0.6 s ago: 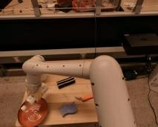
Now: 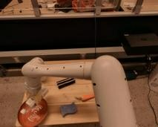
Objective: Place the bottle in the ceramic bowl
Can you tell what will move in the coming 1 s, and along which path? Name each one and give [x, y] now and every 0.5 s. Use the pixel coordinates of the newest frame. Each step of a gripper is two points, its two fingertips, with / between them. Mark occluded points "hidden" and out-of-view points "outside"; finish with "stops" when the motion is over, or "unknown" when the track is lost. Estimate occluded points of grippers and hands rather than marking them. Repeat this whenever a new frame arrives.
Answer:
clear bottle with white cap: [35, 100] [33, 105] [29, 111]
robot's right gripper: [33, 101]/[29, 99] [30, 106]/[26, 104] [31, 115]/[18, 107]

